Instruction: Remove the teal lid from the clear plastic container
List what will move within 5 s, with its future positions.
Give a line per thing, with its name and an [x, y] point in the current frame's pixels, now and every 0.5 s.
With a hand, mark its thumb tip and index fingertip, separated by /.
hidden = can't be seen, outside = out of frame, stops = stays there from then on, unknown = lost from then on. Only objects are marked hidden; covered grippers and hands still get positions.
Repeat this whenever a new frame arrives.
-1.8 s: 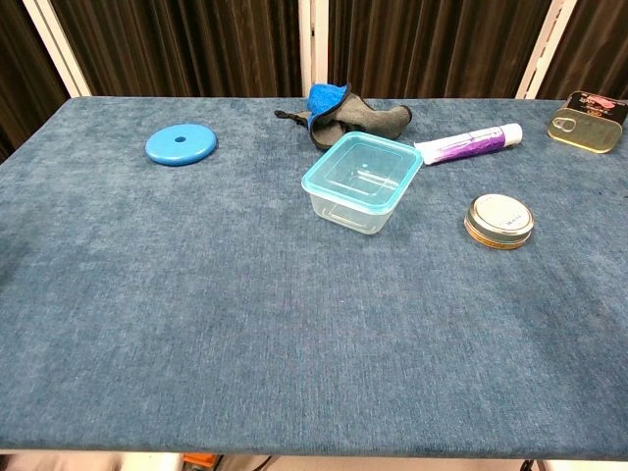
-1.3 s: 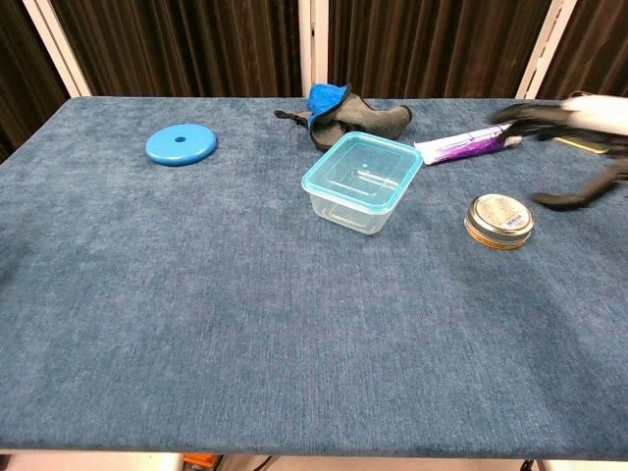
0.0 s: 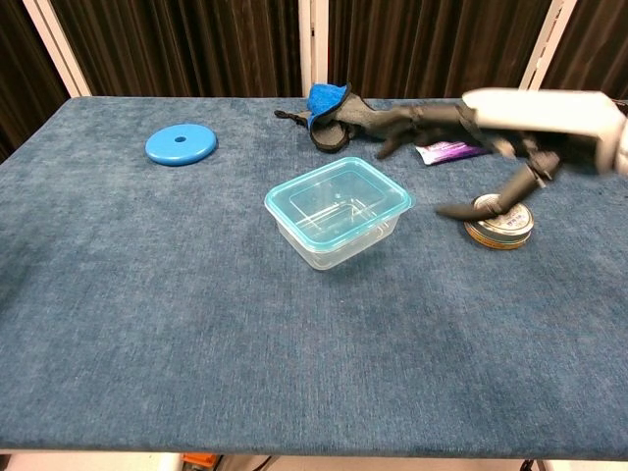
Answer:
teal plastic lid: [339, 203] [339, 203] [350, 216] [367, 235] [370, 238] [370, 238] [370, 238] [370, 236] [372, 226] [367, 221] [339, 192]
clear plastic container: [339, 215] [339, 215] [350, 228] [365, 246] [368, 249] [368, 249] [368, 249] [368, 247] [370, 241] [365, 234] [338, 205]
left robot hand: outside outside outside outside outside [249, 284]/[342, 189] [285, 271]/[371, 184] [309, 277]/[389, 193] [311, 265]/[377, 187] [310, 260]/[366, 180] [293, 236]/[328, 154]
right robot hand: [437, 210]/[367, 128] [369, 165]/[308, 120] [373, 168]/[336, 130] [422, 194]/[378, 154] [461, 143]/[436, 81] [491, 90]/[481, 3] [498, 112]/[465, 6] [503, 124]/[467, 14] [497, 145]/[455, 35] [481, 163]/[438, 50] [436, 206]/[392, 97]

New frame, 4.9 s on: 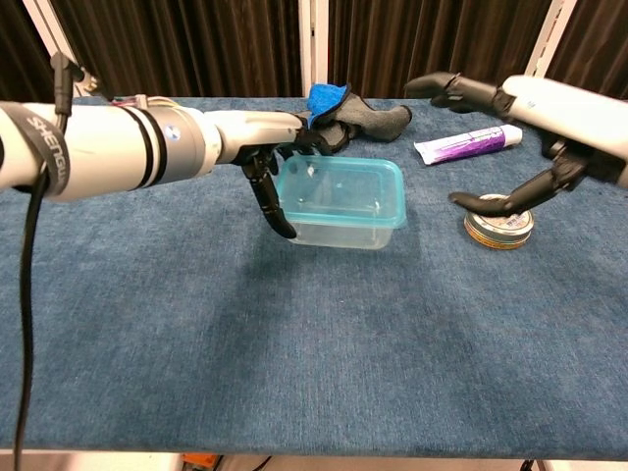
teal plastic lid: [339, 191] [336, 193] [336, 193] [336, 192] [336, 190] [338, 188] [341, 185] [346, 179] [351, 173] [370, 158] [455, 128]
clear plastic container: [339, 205] [336, 206] [336, 205] [336, 205] [336, 202] [338, 203] [341, 204] [346, 205] [351, 204] [374, 208] [419, 210]
round metal tin: [498, 222] [498, 222] [498, 222] [498, 222] [498, 222] [498, 222] [498, 222] [498, 222] [498, 222] [498, 222] [514, 224]
left robot hand: [293, 235]/[329, 153] [292, 238]/[325, 158] [292, 238]/[324, 158] [293, 238]/[324, 158] [293, 238]/[325, 157] [294, 238]/[326, 157] [296, 238]/[329, 155] [300, 238]/[335, 151] [290, 227]/[325, 137] [244, 198]/[273, 108] [157, 160]/[174, 67]
right robot hand: [450, 197]/[405, 87] [396, 231]/[355, 125] [387, 232]/[352, 125] [385, 230]/[350, 125] [387, 223]/[356, 115] [390, 216]/[358, 106] [391, 204]/[362, 125] [395, 187]/[368, 167] [401, 175]/[374, 168] [423, 138]/[395, 140] [488, 83]/[466, 76]

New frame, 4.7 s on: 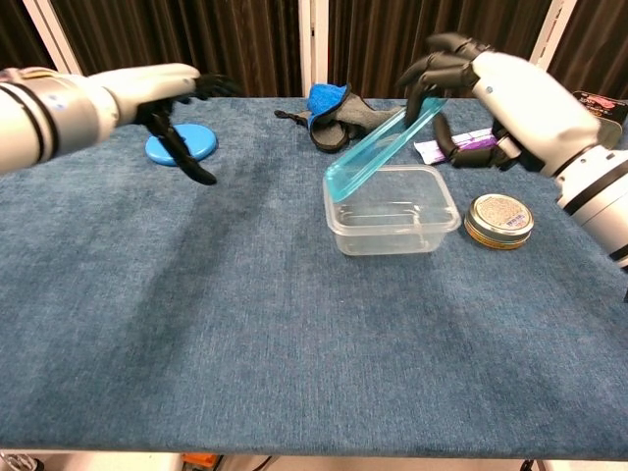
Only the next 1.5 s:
teal plastic lid: [384, 149] [517, 110] [567, 114] [571, 145]
clear plastic container: [391, 211] [444, 209] stops
round metal tin: [498, 222] [528, 226] stops
left robot hand: [214, 182]/[240, 91] [107, 141]/[117, 45] [30, 151]/[29, 55] outside
right robot hand: [438, 117]/[409, 124] [533, 54]/[515, 34] [592, 47]/[572, 51] [575, 107]/[563, 62]

